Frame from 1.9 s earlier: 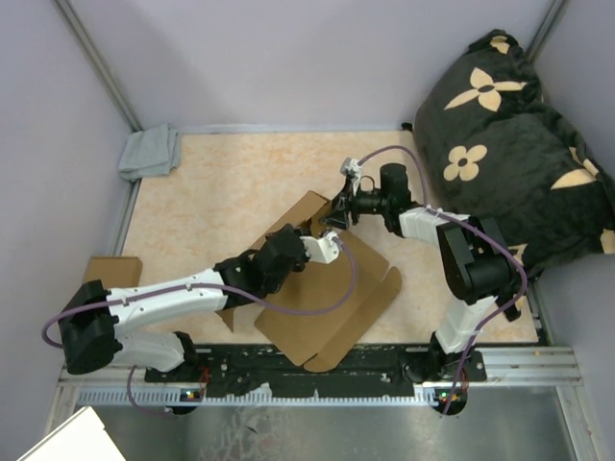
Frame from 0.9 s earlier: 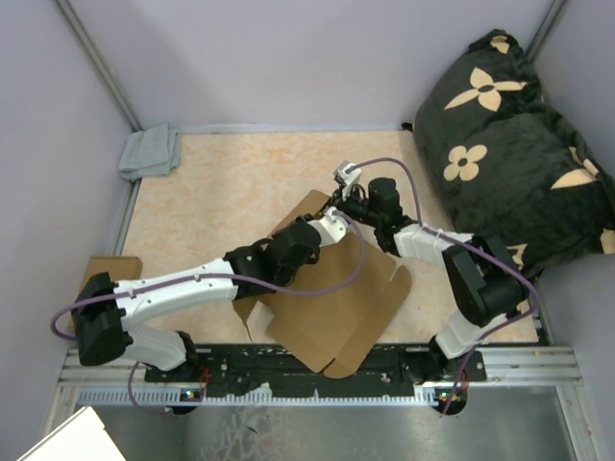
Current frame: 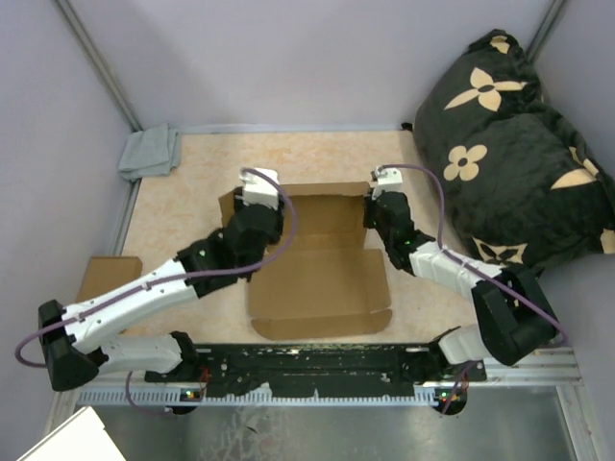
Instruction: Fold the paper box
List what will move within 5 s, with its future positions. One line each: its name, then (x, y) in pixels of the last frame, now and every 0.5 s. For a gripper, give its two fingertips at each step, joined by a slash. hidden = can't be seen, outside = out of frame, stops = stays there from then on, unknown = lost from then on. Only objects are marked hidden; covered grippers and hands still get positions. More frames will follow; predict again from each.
brown cardboard box: (311, 257) (312, 261) (316, 263) (321, 269) (321, 272) (318, 274) (314, 276) (310, 276) (312, 282) (319, 287) (322, 287)
robot's left gripper: (253, 199)/(274, 201) (193, 161)/(210, 156) (229, 223)/(242, 222) (243, 220)/(253, 220) (251, 227)/(261, 228) (258, 229)/(270, 229) (258, 229)/(269, 228) (264, 224)/(264, 224) (261, 238)/(261, 238) (261, 241)/(266, 240) (258, 243)/(267, 241)
robot's right gripper: (367, 203)/(368, 203) (366, 202)/(367, 202) (363, 199)/(363, 199) (362, 201)/(362, 201) (363, 204)/(364, 204) (364, 209)/(365, 209) (366, 214)/(367, 214) (363, 215)/(364, 215) (359, 214)/(360, 214) (355, 216)/(360, 215) (343, 206)/(361, 207)

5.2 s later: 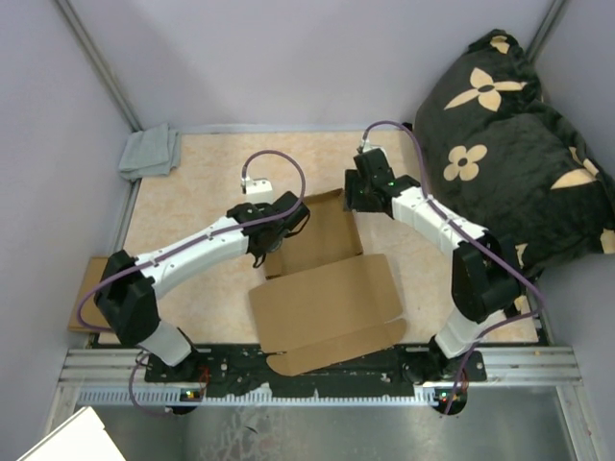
brown cardboard box: (322, 286) (320, 288) (320, 288) (320, 288) (320, 288) (313, 287) (296, 280) (292, 276) stops
robot's left gripper: (252, 238)/(262, 237) (242, 238)/(251, 236) (262, 249)/(270, 248) (261, 241)/(272, 239) (252, 258)/(262, 256) (257, 260)/(257, 260) (249, 235)/(249, 235) (238, 210)/(259, 216) (237, 214)/(259, 215) (234, 235)/(256, 235) (235, 236)/(257, 235)
robot's right gripper: (348, 205)/(366, 206) (341, 214)/(357, 213) (344, 222)/(359, 221) (346, 228)/(361, 227) (346, 228)/(360, 227) (347, 231)/(360, 230) (344, 232)/(356, 232) (344, 231)/(366, 231) (325, 182)/(341, 174) (309, 198)/(322, 188) (306, 201)/(318, 191)

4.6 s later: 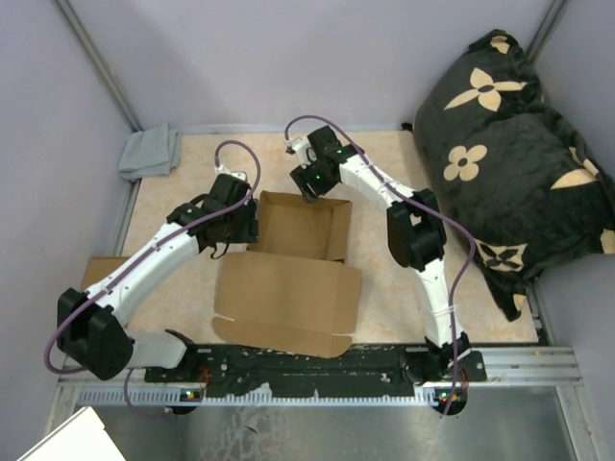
brown cardboard box: (291, 277) (289, 275) (260, 231) (293, 205) (310, 192) (313, 187) (313, 199) (308, 221) (305, 219) stops
robot's left gripper: (234, 235)/(256, 235) (236, 236)/(257, 235) (240, 237)/(261, 236) (251, 233)/(271, 231) (252, 241)/(271, 236) (249, 251)/(268, 245) (250, 243)/(270, 238) (247, 245)/(264, 242) (258, 254)/(258, 254) (256, 252)/(256, 252) (241, 252)/(257, 251)
robot's right gripper: (307, 200)/(320, 190) (305, 201)/(315, 193) (327, 201)/(328, 201) (304, 266)/(323, 261) (347, 185)/(369, 184) (359, 194)/(370, 193) (361, 229)/(362, 229) (359, 244)/(359, 243) (355, 242)/(356, 242) (351, 245)/(352, 245) (343, 241)/(358, 241)

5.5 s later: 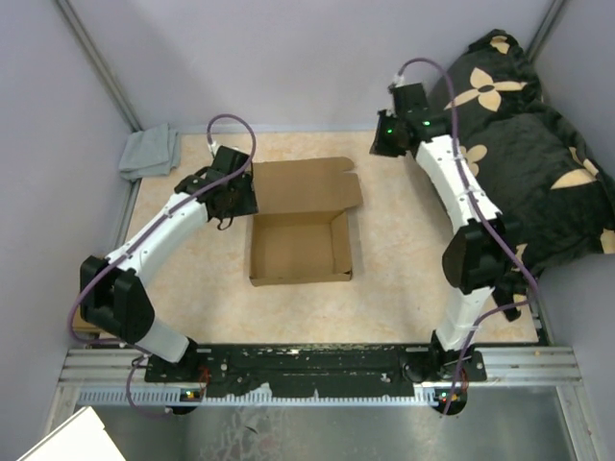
brown cardboard box: (300, 219) (300, 219) (300, 219) (297, 224) (297, 232) (297, 236) (297, 234) (299, 230) stops
robot's left gripper: (233, 212)/(251, 208) (222, 205)/(236, 197) (230, 201)/(243, 194) (235, 202)/(246, 196) (245, 193)/(245, 193) (242, 198)/(242, 198) (241, 203)/(241, 203) (241, 198)/(241, 198) stops
robot's right gripper: (370, 153)/(373, 153) (351, 164)/(379, 169) (349, 182)/(374, 187) (347, 214)/(374, 214) (335, 231)/(362, 230) (343, 252)/(356, 250) (347, 252)/(347, 252) (339, 256)/(354, 252) (349, 268)/(355, 267) (338, 265)/(357, 260) (351, 193)/(378, 195)

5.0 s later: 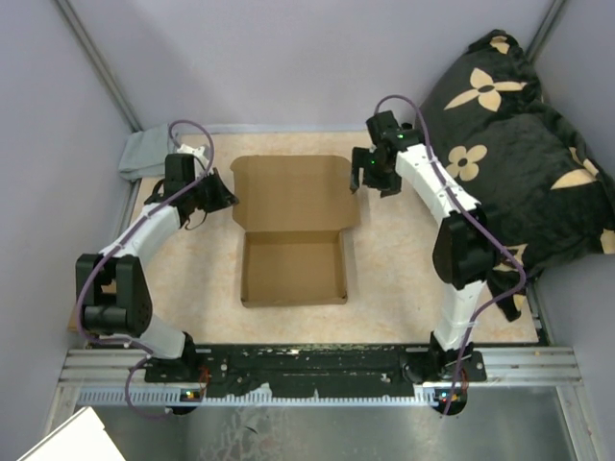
brown cardboard box: (295, 229) (295, 226) (295, 224) (300, 224) (309, 227) (318, 229) (318, 223) (318, 216) stops
robot's left gripper: (237, 200)/(237, 200) (239, 195)/(239, 195) (239, 195)/(239, 195) (242, 195)/(242, 195) (235, 195)/(245, 194) (236, 167)/(244, 166) (233, 165)/(238, 166) (251, 178)/(256, 179) (244, 177)/(251, 178) stops
robot's right gripper: (353, 193)/(379, 195) (339, 185)/(359, 186) (340, 187)/(349, 186) (347, 180)/(348, 179) (352, 187)/(353, 187) (358, 174)/(358, 174) (361, 165)/(361, 165) (363, 158)/(363, 158) stops

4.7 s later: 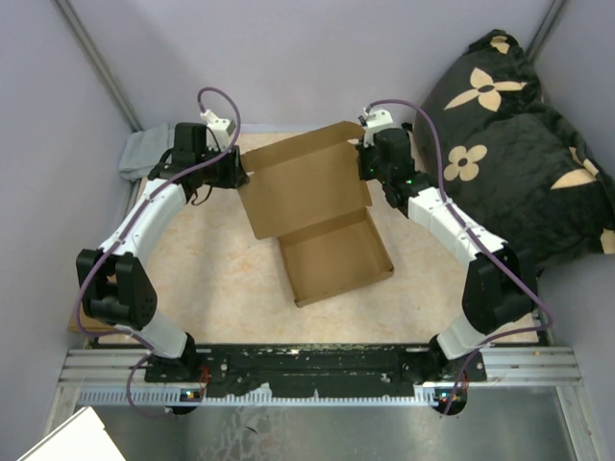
brown cardboard box: (316, 212) (317, 212) (317, 214) (312, 206) (311, 204) (311, 204) (312, 206) (313, 211) (315, 221) (318, 232) (313, 226)
robot's left gripper: (240, 178)/(248, 179) (246, 179)/(251, 180) (255, 173)/(255, 173) (254, 161)/(254, 161) (256, 153)/(256, 153) (255, 159)/(255, 159) (256, 155)/(256, 155) (262, 163)/(262, 163) (257, 182)/(257, 182) (255, 206)/(255, 206) (251, 186)/(251, 186)
robot's right gripper: (359, 159)/(360, 159) (359, 159)/(359, 159) (361, 164)/(361, 164) (354, 158)/(371, 154) (364, 169)/(377, 166) (362, 168)/(364, 168) (365, 171)/(366, 171) (364, 176)/(365, 176) (360, 190)/(362, 190) (367, 221)/(378, 221) (379, 200)/(402, 199)

